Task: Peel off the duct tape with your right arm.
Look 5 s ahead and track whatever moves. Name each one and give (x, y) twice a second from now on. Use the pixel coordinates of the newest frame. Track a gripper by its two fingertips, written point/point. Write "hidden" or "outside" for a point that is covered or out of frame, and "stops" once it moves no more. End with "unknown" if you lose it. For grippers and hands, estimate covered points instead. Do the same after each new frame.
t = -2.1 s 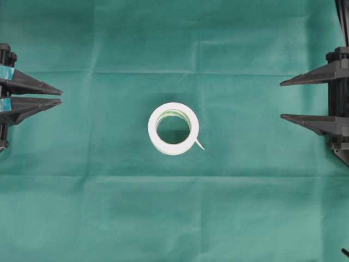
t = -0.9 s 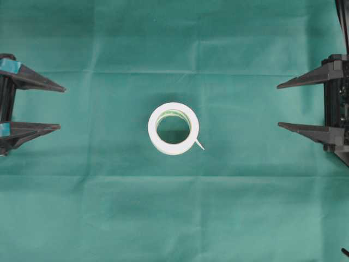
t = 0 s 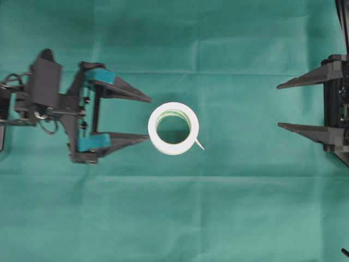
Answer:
white duct tape roll: (173, 128) (173, 128) (173, 128) (173, 128) (173, 128) (173, 128) (173, 128) (170, 127) (170, 126) (172, 124) (172, 119)
robot's left gripper: (149, 98)/(146, 144) (174, 106)/(171, 150) (173, 120)/(171, 160) (171, 126)/(168, 165) (176, 133)/(174, 169) (176, 138)/(174, 172) (177, 138)/(175, 171) (176, 146)/(176, 160) (175, 151)/(174, 158) (177, 149)/(175, 156) (182, 143)/(180, 152)

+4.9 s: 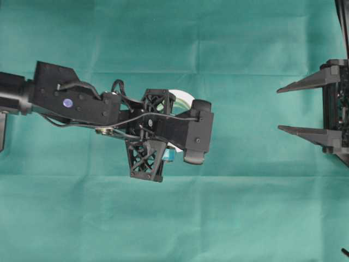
white duct tape roll: (172, 121) (171, 111) (172, 102) (173, 98) (173, 98) (173, 101) (173, 103) (173, 103) (173, 100) stops
robot's left gripper: (181, 144)/(180, 152) (181, 135)/(180, 144) (185, 125)/(185, 134) (185, 120)/(185, 129) (185, 120)/(185, 129) (185, 123)/(185, 131) stops
robot's right gripper: (281, 131)/(277, 92) (278, 130)/(274, 91) (253, 134)/(250, 96) (234, 131)/(232, 94) (212, 129)/(211, 94) (204, 121)/(205, 86) (204, 114)/(205, 81) (205, 110)/(206, 92) (207, 109)/(207, 109) (206, 109)/(206, 108) (207, 106)/(207, 105)

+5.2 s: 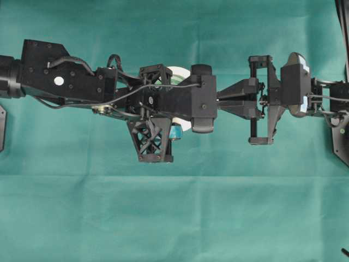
white duct tape roll: (172, 99) (175, 128) (178, 157) (180, 175) (183, 191) (183, 201) (176, 193) (170, 186) (169, 183) (167, 182) (164, 181)
robot's left gripper: (185, 128)/(184, 137) (178, 158)/(177, 167) (178, 196)/(173, 205) (166, 213)/(159, 219) (163, 224)/(156, 230) (165, 229)/(158, 234) (158, 225)/(151, 230) (154, 206)/(147, 211) (154, 205)/(147, 210) (153, 202)/(147, 207) (154, 199)/(148, 204)
robot's right gripper: (208, 102)/(208, 102) (207, 95)/(207, 94) (206, 87)/(206, 87) (205, 82)/(205, 81) (196, 76)/(196, 75) (194, 70)/(194, 69) (194, 68)/(195, 68) (196, 63)/(196, 62) (197, 64)/(197, 63) (194, 75)/(199, 57) (195, 78)/(200, 59)

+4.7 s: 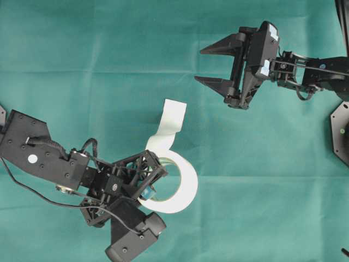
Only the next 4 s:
white duct tape roll: (166, 181) (162, 181) (152, 190) (134, 188) (127, 184) (128, 183) (129, 184) (127, 187) (127, 187)
robot's left gripper: (154, 199)/(148, 204) (152, 198)/(146, 203) (144, 209)/(138, 215) (125, 205)/(119, 211) (118, 202)/(113, 208) (121, 203)/(117, 209) (126, 201)/(118, 215) (128, 200)/(113, 222) unknown

